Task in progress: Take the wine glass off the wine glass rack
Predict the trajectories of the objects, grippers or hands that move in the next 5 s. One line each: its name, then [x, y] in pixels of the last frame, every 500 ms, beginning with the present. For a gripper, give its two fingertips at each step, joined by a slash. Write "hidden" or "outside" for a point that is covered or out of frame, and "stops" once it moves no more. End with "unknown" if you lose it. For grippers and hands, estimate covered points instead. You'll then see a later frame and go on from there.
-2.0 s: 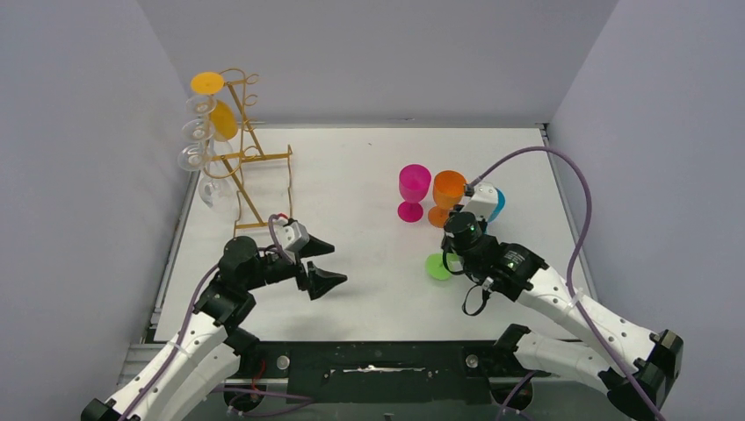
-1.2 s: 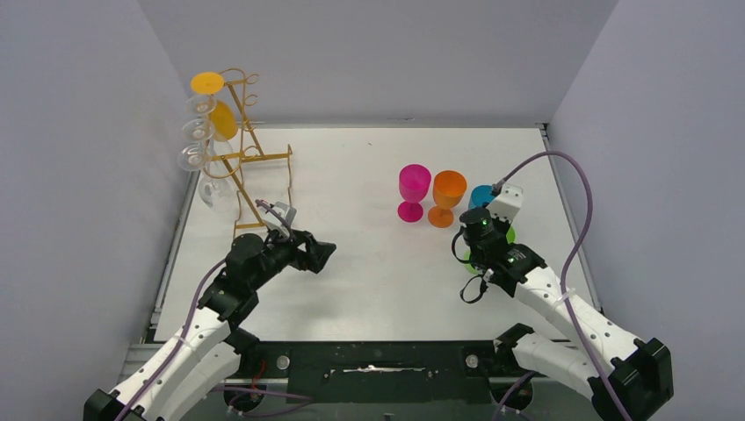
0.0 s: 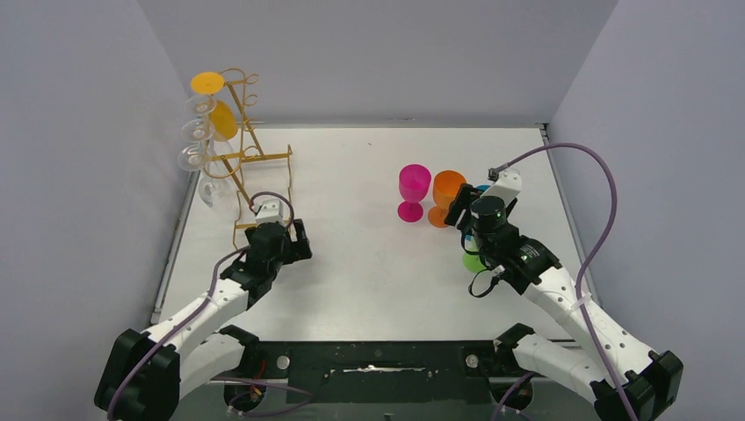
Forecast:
gold wire glass rack: [247, 156] [247, 156] [253, 157] [274, 160] [289, 163] stops
yellow plastic goblet: [216, 108] [216, 108] [219, 109] [230, 114] stops
clear wine glass: [207, 178] [207, 178] [218, 180] [251, 183] [271, 181] stops
clear champagne flute: [213, 155] [213, 155] [223, 158] [247, 163] [258, 162] stops
clear champagne flute: [215, 133] [215, 133] [221, 134] [238, 140] [246, 141] stops
robot's left gripper: [278, 245]/[307, 240] [284, 230]/[309, 225] [300, 229]/[324, 226] [331, 222]/[354, 223] [343, 213]/[369, 215] [345, 223]/[368, 234] [300, 202]/[327, 205] [272, 200]/[302, 195] [241, 182]/[270, 169] [246, 168]/[262, 155] [255, 161]/[259, 156]
robot's right gripper: [454, 205]/[477, 211] [451, 204]/[475, 211] [453, 205]/[478, 212] [461, 206]/[489, 215] [458, 208]/[487, 218] [455, 205]/[484, 216] [448, 197]/[476, 208] [450, 191]/[479, 202] [448, 191]/[478, 202] [447, 191]/[476, 202] [442, 192]/[471, 203]

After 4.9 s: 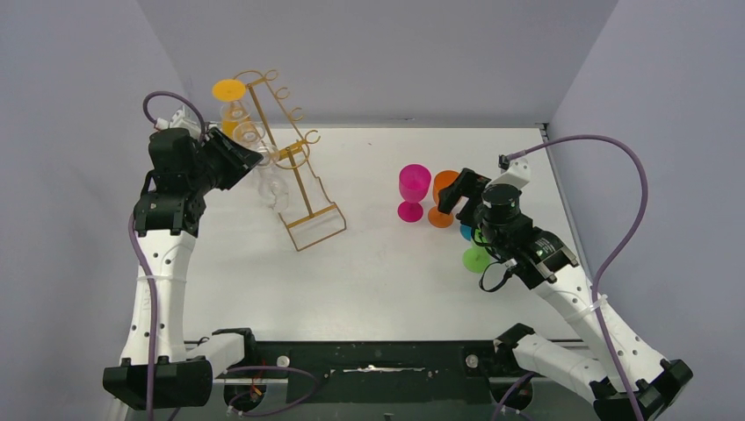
clear wine glass: [270, 181] [261, 179] [257, 179] [253, 181] [249, 181] [244, 183] [236, 193] [278, 227] [334, 244] [352, 237] [359, 237]
robot's left gripper: [254, 162]/[260, 156] [256, 156]/[257, 155] [256, 157]/[257, 156] [254, 156]/[254, 156] [249, 155]/[249, 155] [244, 157]/[245, 157] [236, 171]/[236, 170] [281, 220]/[281, 220] [333, 243]/[333, 243] [356, 235]/[356, 235] [358, 232]/[358, 232]
robot's right gripper: [442, 192]/[471, 203] [442, 192]/[471, 203] [442, 192]/[470, 204] [441, 192]/[470, 204] [441, 192]/[469, 204] [440, 192]/[469, 204] [438, 191]/[466, 203] [427, 191]/[454, 201] [400, 200]/[421, 200] [365, 229]/[373, 224] [365, 228]/[365, 228]

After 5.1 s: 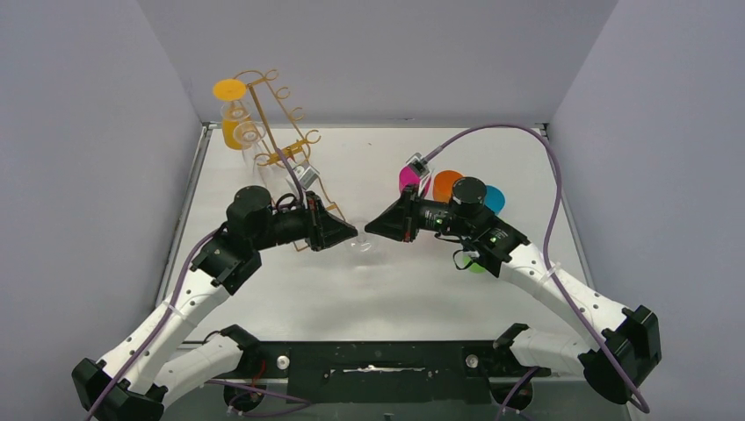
clear wine glass: [360, 237] [364, 238] [367, 238] [369, 236] [367, 235] [363, 249] [367, 256] stops
robot's left gripper: [358, 231]/[358, 231] [359, 237]/[364, 240] [359, 241]/[363, 244] [362, 240]/[363, 241] [364, 244]/[364, 245] [352, 284]/[352, 284] [349, 294]/[349, 295] [349, 297]/[349, 297] [345, 297]/[345, 297] stops
robot's right gripper: [365, 228]/[365, 227] [366, 229]/[366, 229] [367, 225]/[367, 225] [367, 222]/[368, 222] [366, 224]/[368, 223] [409, 192]/[423, 190] [402, 206]/[414, 207] [379, 215]/[388, 214] [375, 227]/[378, 227] [372, 230]/[373, 229] [371, 232]/[372, 232]

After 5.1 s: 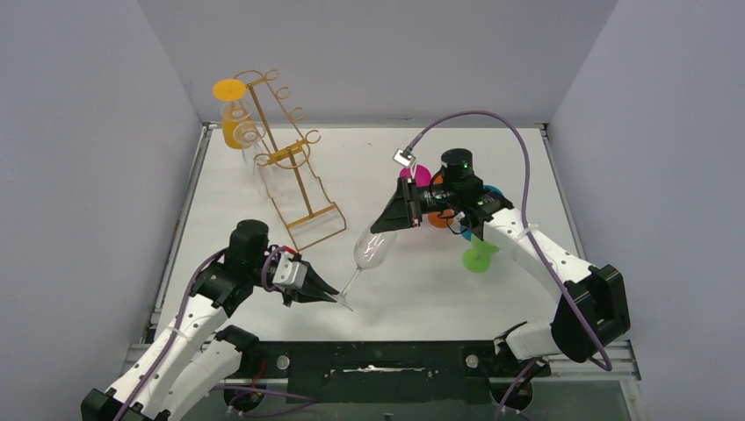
clear wine glass: [368, 259] [367, 257] [372, 247] [391, 241] [405, 232] [431, 229] [443, 231] stops
robot's left gripper: [339, 297]/[339, 297] [337, 288]/[336, 297] [338, 280]/[335, 302] [328, 248]/[338, 277] [318, 232]/[336, 246] [308, 223]/[329, 232] [301, 221]/[324, 229] [300, 223]/[322, 231] [299, 225]/[322, 232] [297, 226]/[321, 232] [293, 227]/[318, 232]
robot's right gripper: [371, 232]/[372, 232] [372, 233]/[373, 232] [378, 232]/[379, 232] [393, 229]/[395, 229] [398, 228]/[400, 228] [424, 221]/[425, 220] [436, 226]/[438, 226] [442, 221]/[444, 221] [439, 220]/[445, 220] [438, 216]/[447, 216] [437, 214]/[450, 214]

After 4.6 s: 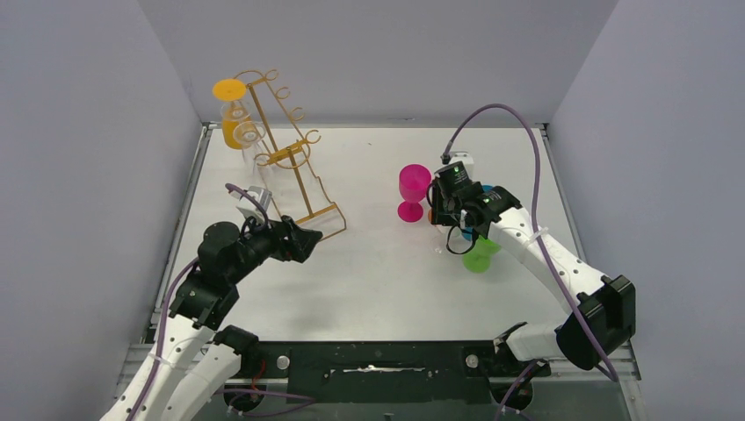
robot's left gripper: [297, 226]/[321, 232] [290, 228]/[316, 231] [272, 242]/[297, 232] [241, 257]/[258, 233] [210, 211]/[228, 181] [201, 161]/[226, 134] [229, 141]/[239, 125] [236, 143]/[242, 132] [238, 138]/[240, 133] [241, 135]/[242, 133] [241, 132]/[241, 132]
robot's right gripper: [437, 216]/[448, 216] [437, 212]/[450, 212] [436, 200]/[457, 203] [441, 190]/[473, 198] [459, 183]/[490, 196] [461, 187]/[493, 197] [457, 193]/[490, 202] stops

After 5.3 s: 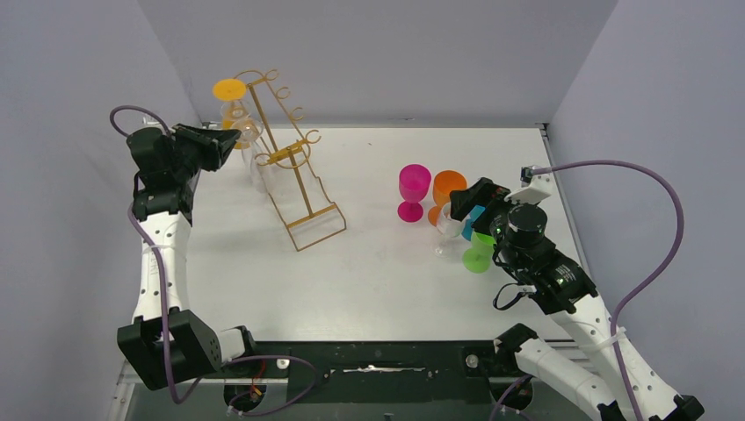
clear champagne flute: [254, 159] [251, 159] [249, 159] [228, 167] [229, 204] [264, 232] [304, 241] [344, 250] [357, 247] stops
robot's left gripper: [238, 132]/[238, 131] [233, 129]/[233, 129] [230, 132]/[230, 131] [218, 136]/[218, 135] [218, 177]/[219, 177] [271, 221]/[271, 221] [315, 251]/[315, 251] [351, 257]/[351, 257] [357, 243]/[358, 243] stops
robot's right gripper: [453, 193]/[484, 203] [452, 192]/[483, 203] [452, 193]/[483, 204] [450, 193]/[481, 204] [447, 192]/[477, 204] [439, 192]/[470, 202] [427, 189]/[456, 197] [398, 198]/[422, 198] [368, 231]/[380, 222] [361, 236]/[365, 233] [361, 238]/[362, 237]

